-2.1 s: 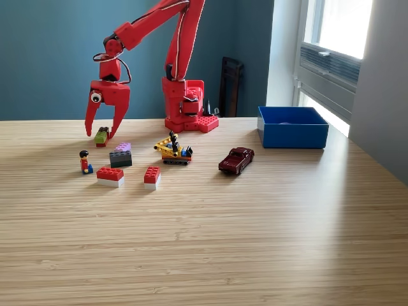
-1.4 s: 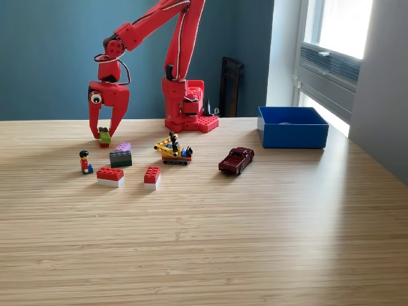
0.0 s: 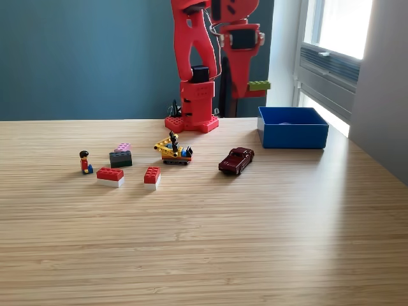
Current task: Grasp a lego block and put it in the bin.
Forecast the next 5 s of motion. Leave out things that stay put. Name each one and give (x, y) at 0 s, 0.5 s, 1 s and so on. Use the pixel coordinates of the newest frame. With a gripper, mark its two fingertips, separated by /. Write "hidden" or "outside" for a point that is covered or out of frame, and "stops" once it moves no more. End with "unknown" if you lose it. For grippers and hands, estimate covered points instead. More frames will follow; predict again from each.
green and red lego block: (255, 89) (278, 81) hidden hidden hidden hidden hidden hidden hidden hidden hidden
gripper: (236, 97)/(237, 98) (274, 85)/(278, 86) (282, 98)/(286, 99) (289, 111)/(301, 115) (290, 108)/(291, 108) (229, 122)/(229, 122) (216, 123)/(216, 123) (204, 128)/(204, 128) (139, 134)/(139, 134) (125, 147)/(125, 148) (134, 150)/(125, 157)

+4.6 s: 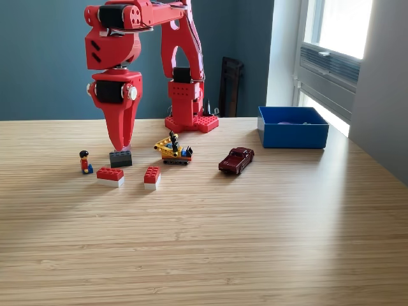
red and white lego block: (110, 177) (110, 177) (110, 177) (110, 177) (110, 176) (109, 175) (148, 159) (216, 132) (273, 107) (290, 95) hidden
gripper: (125, 148)/(121, 150) (133, 150)/(124, 157) (125, 162)/(116, 170) (115, 169)/(106, 177) (111, 178)/(107, 181) (108, 178)/(104, 181) (113, 159)/(109, 161) (195, 119)/(195, 121) (272, 111)/(275, 112) (287, 100)/(292, 101) (287, 101)/(303, 104)

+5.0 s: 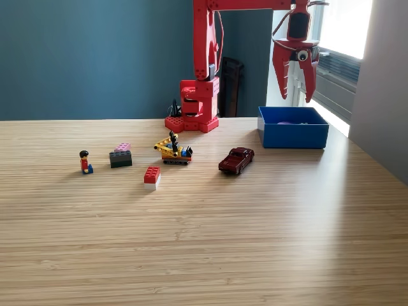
gripper: (287, 101)/(303, 104) (257, 113)/(257, 113) (213, 117)/(213, 117) (199, 127)/(199, 127) (139, 132)/(138, 132) (100, 134)/(80, 134) (96, 136)/(78, 136) (91, 148)/(77, 149) (91, 156)/(75, 157) (97, 165)/(81, 167) (98, 166)/(83, 168)

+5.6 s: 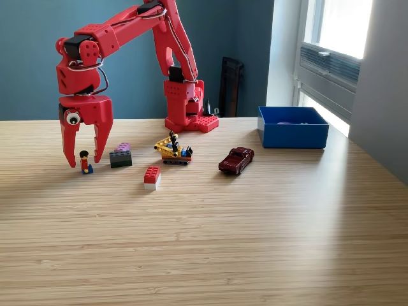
lego minifigure: (85, 163) (85, 163) (94, 161) (89, 150) (163, 135) (238, 120) (297, 108) hidden hidden hidden hidden
gripper: (94, 166)/(79, 168) (94, 166)/(80, 168) (94, 164)/(91, 165) (88, 155)/(86, 155) (134, 147)/(132, 148) (251, 134)/(251, 135) (298, 111)/(300, 111) (302, 107)/(306, 108) (296, 112)/(298, 113) (238, 128)/(238, 128) (193, 125)/(193, 125)

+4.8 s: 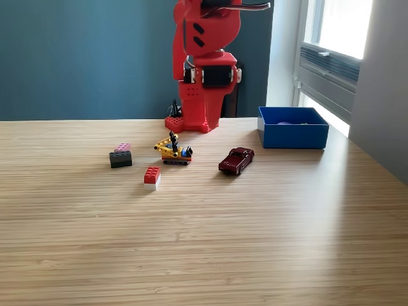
dark red toy pickup truck: (237, 161) (237, 161) (237, 161) (237, 161) (237, 161) (237, 161) (237, 161) (234, 162) (238, 153) (258, 124) (278, 96)
gripper: (209, 129)/(209, 129) (171, 124)/(171, 124) (218, 132)/(220, 134) (247, 145)/(269, 154) (236, 138)/(264, 146) (218, 153)/(248, 162) (222, 168)/(248, 171) (221, 174)/(233, 175) (227, 168)/(236, 169) (256, 120)/(263, 121) (271, 103)/(278, 106)

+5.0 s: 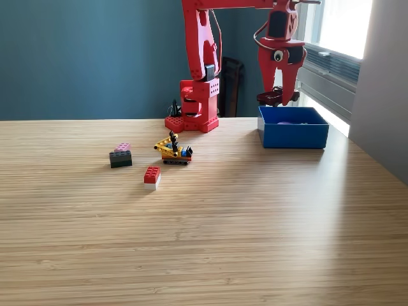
dark red toy pickup truck: (278, 96) (287, 96) (293, 118) (291, 121) stops
gripper: (271, 103)/(278, 106) (286, 98)/(297, 99) (287, 103)/(306, 104) (276, 110)/(276, 110) (233, 120)/(233, 120) (221, 128)/(221, 128) (189, 131)/(189, 131) (161, 143)/(157, 143) (163, 149)/(147, 150) (164, 175)/(135, 178) (162, 181)/(139, 184)

